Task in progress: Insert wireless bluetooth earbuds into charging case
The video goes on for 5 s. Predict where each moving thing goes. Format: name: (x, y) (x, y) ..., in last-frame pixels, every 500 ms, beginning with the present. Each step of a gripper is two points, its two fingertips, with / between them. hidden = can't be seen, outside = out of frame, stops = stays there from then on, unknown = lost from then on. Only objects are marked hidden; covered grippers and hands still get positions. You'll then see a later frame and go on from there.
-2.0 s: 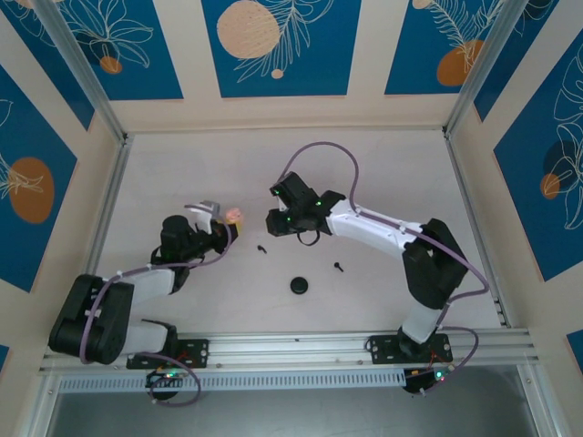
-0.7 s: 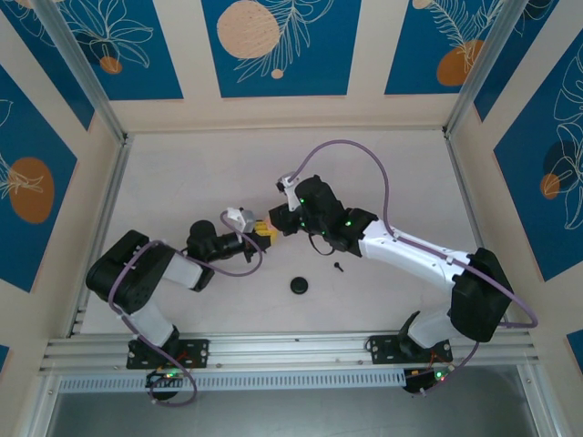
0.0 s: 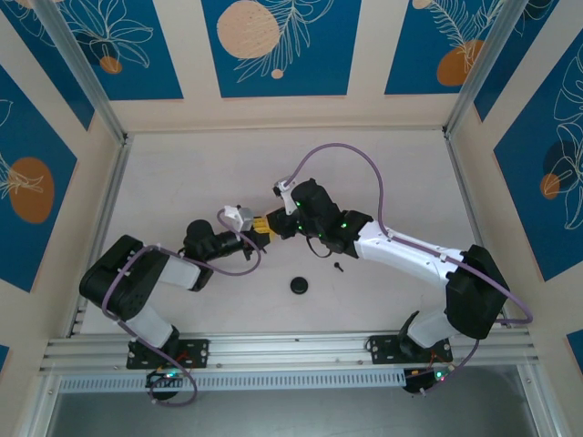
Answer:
robot's right gripper: (274, 211)/(279, 209) (273, 211)/(278, 208) (273, 213)/(278, 211) (273, 214)/(278, 211) (273, 213)/(279, 210) (274, 213)/(280, 211) (274, 214)/(280, 211) (273, 214)/(280, 211) (271, 213)/(279, 209) (275, 215)/(284, 211) (281, 216)/(291, 214)

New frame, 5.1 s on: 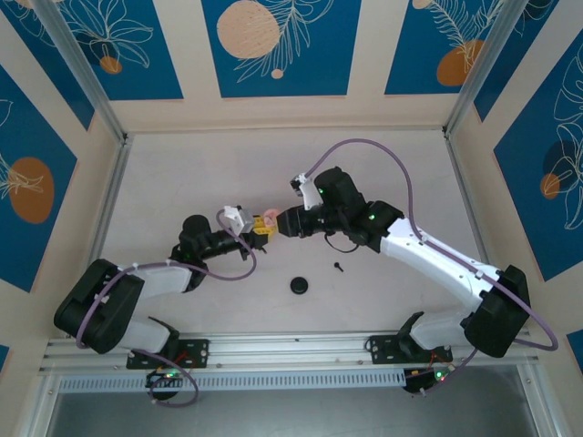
robot's right gripper: (281, 216)/(290, 214) (270, 215)/(280, 214) (266, 218)/(278, 217) (267, 219)/(277, 218) (270, 221)/(280, 220) (270, 221)/(279, 221) (272, 215)/(281, 215) (269, 218)/(280, 218) (268, 222)/(279, 221) stops

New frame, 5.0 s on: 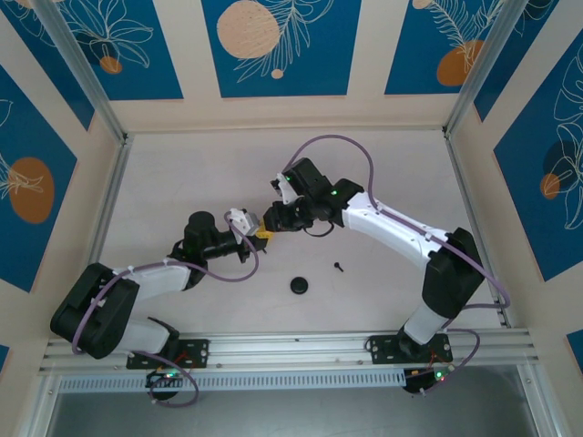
robot's left gripper: (272, 228)/(274, 231) (272, 227)/(274, 231) (272, 224)/(274, 228) (275, 226)/(277, 229) (274, 228)/(276, 231) (273, 226)/(275, 229) (274, 217)/(276, 220) (274, 218)/(276, 221) (277, 219)/(279, 223) (279, 223)/(281, 226) (279, 225)/(280, 229)
robot's right gripper: (270, 221)/(276, 220) (276, 219)/(281, 220) (274, 213)/(282, 214) (286, 206)/(293, 207) (293, 209)/(300, 210) (296, 209)/(303, 210) (299, 207)/(306, 207) (299, 204)/(306, 203) (286, 215)/(292, 215) (280, 216)/(285, 215) (278, 216)/(282, 216)

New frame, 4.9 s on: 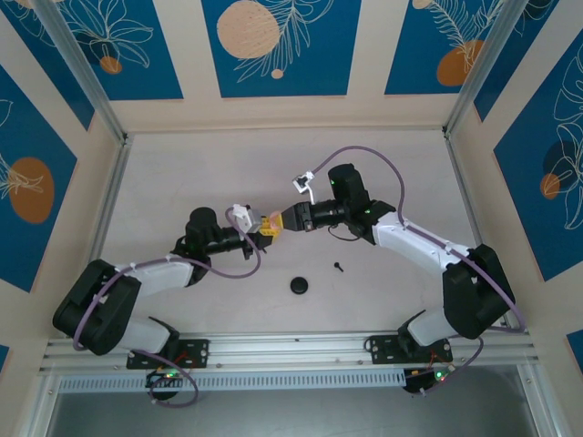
pink charging case: (276, 220) (280, 225) (282, 231) (283, 235) (283, 236) (283, 237) (283, 239) (314, 229) (334, 224) (344, 225) (350, 226)
robot's left gripper: (279, 225)/(280, 229) (280, 230)/(281, 234) (282, 235)/(283, 240) (283, 238)/(284, 243) (283, 238)/(284, 243) (283, 239)/(284, 243) (283, 236)/(285, 245) (279, 227)/(284, 245) (280, 226)/(286, 243) stops
robot's right gripper: (277, 217)/(282, 217) (297, 217)/(305, 206) (293, 240)/(296, 218) (289, 240)/(288, 225) (299, 237)/(300, 223) (287, 237)/(287, 228) (289, 235)/(289, 231) (319, 225)/(319, 222) (343, 222)/(345, 220) (349, 226)/(351, 224) (352, 223)/(360, 220)

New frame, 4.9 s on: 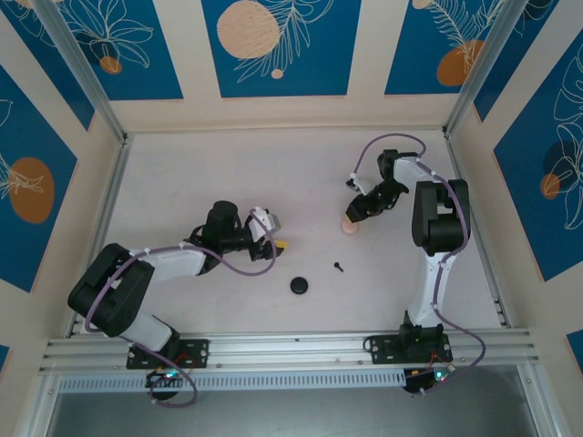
black charging case: (299, 286) (299, 286) (299, 286) (299, 286) (299, 286) (299, 287) (292, 258) (280, 248) (269, 243) (268, 245) (273, 248)
robot's left gripper: (283, 226)/(289, 242) (278, 225)/(285, 240) (258, 229)/(270, 241) (248, 237)/(261, 248) (247, 238)/(260, 248) (247, 238)/(260, 248) (255, 238)/(265, 251) (265, 243)/(272, 258) (264, 238)/(271, 253) (266, 241)/(270, 247) (270, 245)/(271, 249)
robot's right gripper: (352, 224)/(360, 221) (350, 210)/(364, 207) (311, 245)/(331, 246) (300, 276)/(323, 277) (293, 281)/(315, 282) (297, 283)/(310, 284) (292, 253)/(304, 256) (279, 233)/(288, 236) (270, 234)/(279, 236) (267, 234)/(276, 236) (284, 231)/(297, 225)

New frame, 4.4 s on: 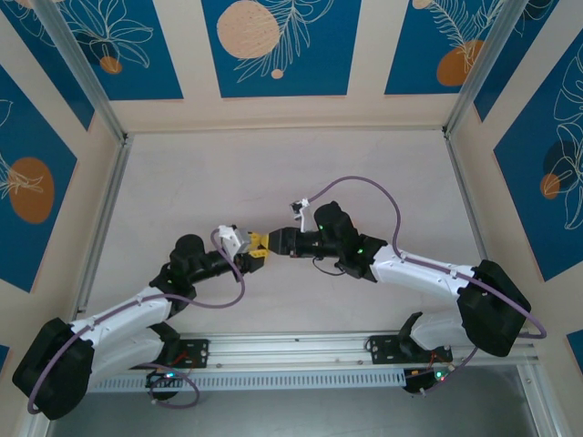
black charging case: (267, 244) (272, 248) (277, 251) (281, 254) (280, 255) (284, 254) (286, 259) (282, 263) (277, 262) stops
robot's left gripper: (265, 239)/(270, 248) (269, 245)/(271, 249) (276, 253)/(277, 258) (277, 255)/(278, 259) (277, 256)/(277, 260) (275, 250)/(277, 266) (275, 251)/(277, 268) (276, 254)/(278, 271) (277, 259)/(278, 268) stops
robot's right gripper: (267, 235)/(276, 236) (278, 233)/(292, 229) (299, 251)/(306, 234) (293, 257)/(295, 238) (286, 253)/(286, 245) (291, 251)/(291, 246) (299, 251)/(298, 247) (291, 257)/(291, 253) (286, 257)/(285, 253) (285, 259)/(284, 244) (285, 260)/(284, 241)

